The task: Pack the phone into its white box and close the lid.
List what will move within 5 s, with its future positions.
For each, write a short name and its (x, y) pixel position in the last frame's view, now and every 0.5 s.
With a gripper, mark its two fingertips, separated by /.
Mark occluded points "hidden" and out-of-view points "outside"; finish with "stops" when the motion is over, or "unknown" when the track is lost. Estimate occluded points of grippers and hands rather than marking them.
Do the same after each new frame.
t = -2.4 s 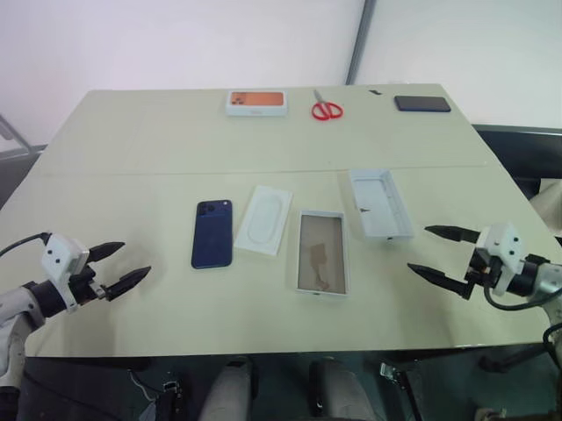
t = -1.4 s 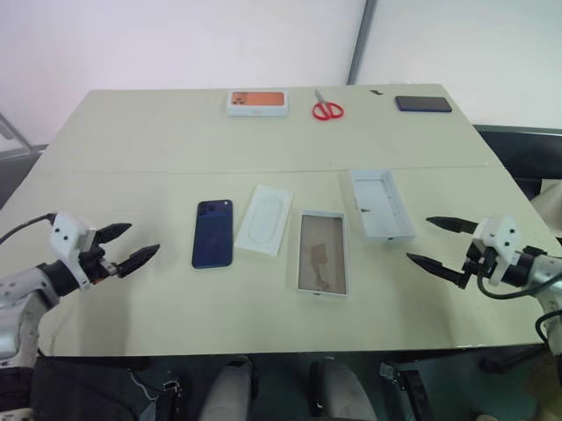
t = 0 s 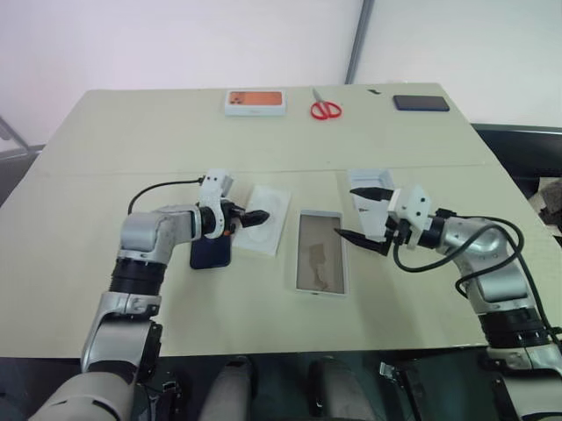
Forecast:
white insert tray: (264, 220) (266, 221) (272, 223) (275, 221) (270, 211) (276, 205) (282, 199) (289, 198) (295, 215) stops
white box base with brown interior: (322, 253) (322, 253) (322, 253) (322, 253) (322, 253) (313, 241) (304, 229) (296, 220) stops
left gripper: (265, 216)/(270, 214) (265, 219)/(272, 213) (264, 224)/(270, 219) (260, 223)/(264, 220) (255, 215)/(257, 212) (261, 209)/(264, 207) (267, 204)/(270, 201) (274, 203)/(277, 200) (281, 208)/(286, 203) (234, 175)/(252, 175) (220, 183)/(240, 196)
right gripper: (349, 190)/(334, 229) (350, 192)/(334, 230) (350, 191)/(334, 230) (341, 205)/(328, 245) (319, 243)/(314, 287) (311, 240)/(307, 275) (303, 236)/(300, 263) (314, 234)/(311, 253) (334, 229)/(330, 246) (305, 210)/(303, 215) (291, 219)/(290, 222)

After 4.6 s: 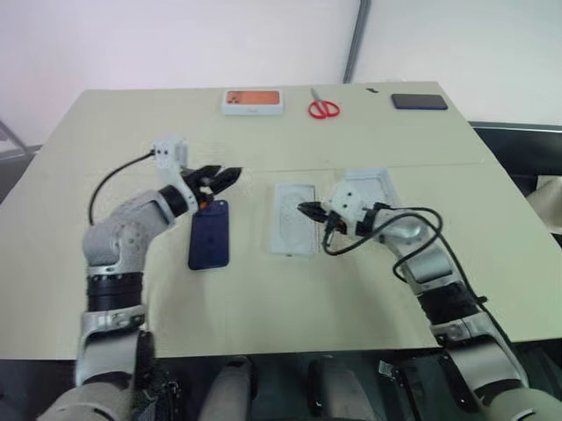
white insert tray: (295, 218) (295, 218) (295, 218) (295, 218) (295, 218) (303, 225) (302, 235) (301, 242) stops
white box base with brown interior: (296, 220) (296, 220) (296, 220) (296, 220) (296, 220) (303, 226) (302, 237) (301, 244) stops
left gripper: (222, 167)/(242, 168) (220, 187)/(239, 203) (226, 194)/(245, 209) (249, 211)/(253, 212) (264, 221)/(267, 222) (278, 229)/(280, 230) (274, 237)/(277, 237) (260, 229)/(264, 232) (220, 202)/(232, 207) (192, 215)/(210, 219) (193, 231)/(204, 225)
right gripper: (298, 205)/(297, 208) (289, 223)/(288, 225) (281, 219)/(280, 222) (324, 201)/(322, 203) (323, 211)/(322, 214) (326, 222)/(325, 225) (326, 236)/(325, 238) (321, 235)/(321, 238) (287, 205)/(286, 208) (245, 209)/(244, 212) (234, 232)/(234, 235)

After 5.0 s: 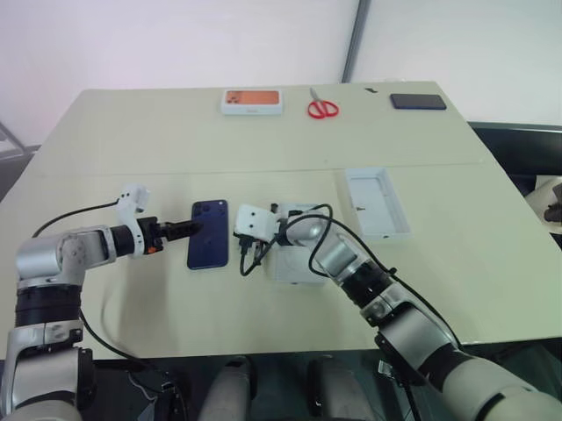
left gripper: (192, 231)/(204, 225) (200, 233)/(214, 227) (210, 231)/(223, 225) (220, 229)/(232, 224) (216, 228)/(224, 223) (216, 230)/(225, 225) (213, 234)/(222, 229) (208, 237)/(218, 232) (207, 240)/(217, 235) (206, 243)/(214, 238) (210, 240)/(218, 236)

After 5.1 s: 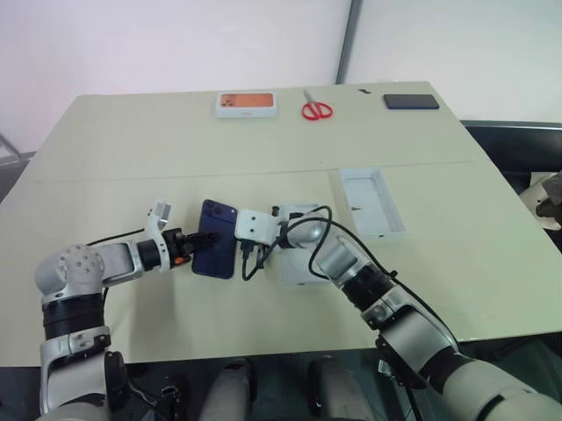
dark blue phone: (215, 239) (217, 236) (208, 219) (219, 219) (228, 225) (230, 218) (236, 210) (250, 215) (269, 219) (274, 223) (273, 225)
white insert tray: (301, 242) (301, 242) (301, 242) (301, 242) (307, 242) (294, 236) (273, 226) stops
white box base with brown interior: (301, 244) (301, 244) (301, 244) (301, 244) (307, 244) (294, 237) (273, 228) stops
left gripper: (212, 239)/(220, 236) (216, 238)/(223, 234) (206, 224)/(212, 219) (216, 224)/(221, 219) (226, 230)/(231, 225) (227, 222)/(233, 218) (233, 215)/(238, 210) (246, 218)/(252, 213) (265, 216)/(273, 210) (256, 213)/(267, 207) (239, 215)/(244, 213)
right gripper: (236, 234)/(235, 238) (237, 234)/(236, 238) (241, 217)/(238, 225) (292, 243)/(291, 279) (301, 266)/(302, 287) (284, 260)/(284, 277) (267, 241)/(264, 266) (287, 219)/(281, 257) (314, 207)/(305, 242) (307, 206)/(297, 237) (307, 206)/(301, 219)

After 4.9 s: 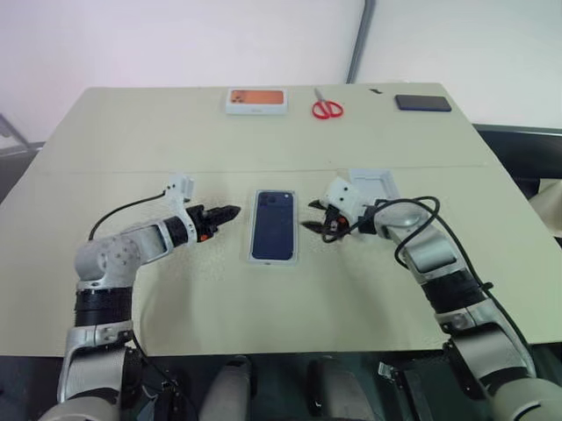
dark blue phone: (273, 225) (279, 225) (302, 225) (323, 227) stops
white insert tray: (273, 225) (279, 225) (302, 226) (323, 227) stops
white box base with brown interior: (273, 227) (279, 226) (302, 227) (324, 229) stops
left gripper: (235, 211)/(241, 209) (253, 222)/(256, 222) (277, 222)/(280, 222) (294, 223)/(297, 223) (288, 218)/(291, 218) (282, 213)/(285, 213) (263, 199)/(270, 205) (233, 193)/(253, 217) (225, 204)/(242, 233) (228, 208)/(246, 238) (232, 212)/(249, 243)
right gripper: (307, 204)/(299, 223) (309, 211)/(308, 214) (325, 214)/(324, 216) (344, 215)/(343, 218) (347, 216)/(346, 218) (350, 216)/(349, 219) (358, 207)/(352, 211) (374, 201)/(357, 207) (367, 226)/(355, 231) (361, 222)/(351, 225) (354, 218)/(347, 220)

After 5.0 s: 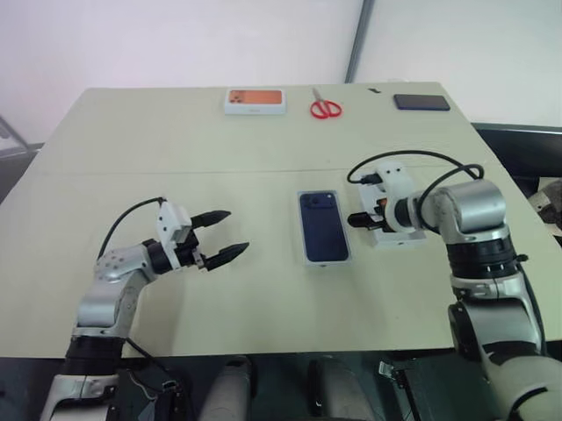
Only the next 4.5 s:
white box lid with blue phone picture: (389, 209) (389, 209) (383, 205) (327, 167) (298, 184) (280, 210) (282, 223) (299, 225) (317, 231) (318, 231)
left gripper: (232, 212)/(249, 243) (235, 214)/(254, 244) (235, 211)/(255, 242) (234, 207)/(254, 236) (242, 210)/(256, 229) (252, 220)/(258, 227) (265, 220)/(268, 222) (286, 208)/(289, 209) (302, 208)/(305, 210) (288, 223)/(292, 225)
right gripper: (354, 218)/(347, 220) (361, 214)/(356, 215) (356, 210)/(351, 210) (321, 168)/(315, 164) (294, 183)/(288, 179) (278, 210)/(272, 206) (279, 223)/(273, 218) (316, 210)/(307, 209) (349, 192)/(333, 211) (344, 206)/(339, 211)

